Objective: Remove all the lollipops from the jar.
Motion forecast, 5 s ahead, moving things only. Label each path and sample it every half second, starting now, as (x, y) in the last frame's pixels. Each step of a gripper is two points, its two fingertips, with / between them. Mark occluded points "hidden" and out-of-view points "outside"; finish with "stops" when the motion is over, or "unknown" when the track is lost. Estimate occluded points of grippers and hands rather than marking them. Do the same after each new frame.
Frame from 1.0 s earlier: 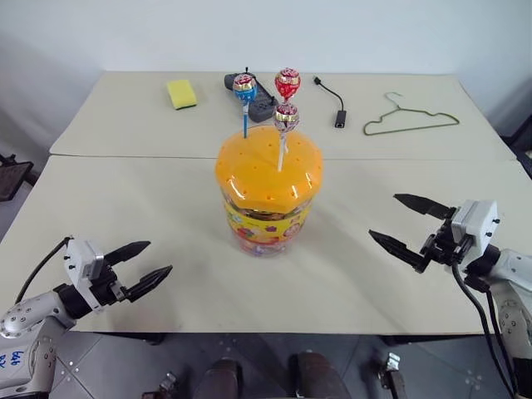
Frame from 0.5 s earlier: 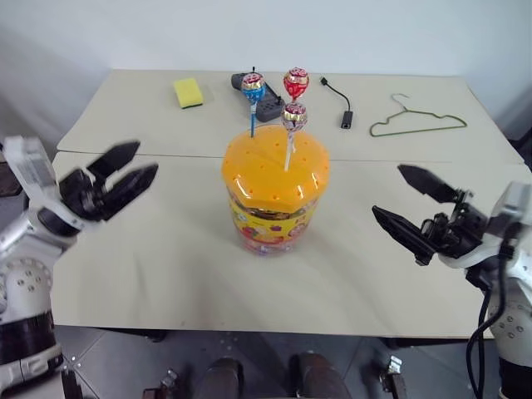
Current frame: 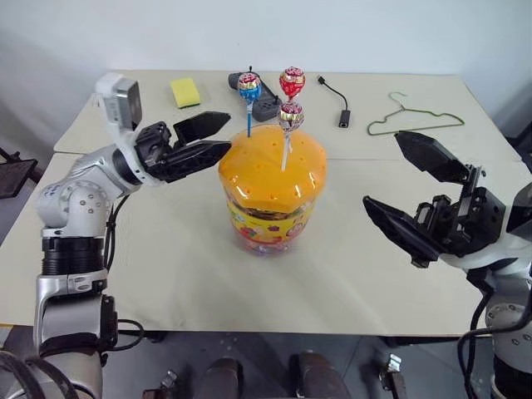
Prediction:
blue lollipop: (249, 100) (252, 94) (153, 57) (124, 219) (106, 232) (130, 223) (130, 224) (133, 223) stops
pale purple lollipop: (288, 131) (291, 135) (287, 133) (302, 134) (284, 134) (281, 135) (277, 136) (358, 104) (441, 221) (445, 246) (448, 257)
red lollipop: (291, 95) (294, 94) (290, 96) (302, 97) (283, 96) (280, 95) (277, 95) (285, 96) stops
left gripper: (230, 116)/(232, 145) (254, 113)/(261, 118) (152, 47)/(159, 48) (122, 222)/(131, 226) (96, 221)/(119, 235) (116, 124)/(111, 153) (150, 150)/(143, 187) (176, 171)/(167, 212) (197, 218)/(184, 267) (171, 191)/(165, 233) (134, 159)/(130, 188)
right gripper: (395, 133)/(363, 198) (391, 130)/(356, 189) (353, 169)/(330, 236) (325, 219)/(326, 286) (334, 170)/(322, 227) (283, 145)/(263, 199) (277, 151)/(265, 168) (345, 125)/(338, 131) (446, 227)/(440, 236) (420, 201)/(408, 230) (335, 115)/(326, 144)

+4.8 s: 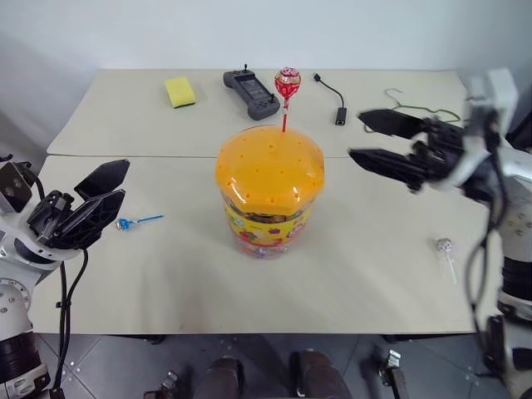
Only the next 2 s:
red lollipop: (287, 96) (278, 93) (278, 78) (370, 131) (432, 232)
left gripper: (129, 161)/(125, 191) (140, 155)/(135, 185) (151, 150)/(145, 179) (175, 185)/(167, 225) (199, 220)/(189, 269)
right gripper: (357, 116)/(348, 152) (309, 114)/(302, 134) (272, 100)/(266, 106) (369, 146)/(364, 151) (442, 235)/(437, 243)

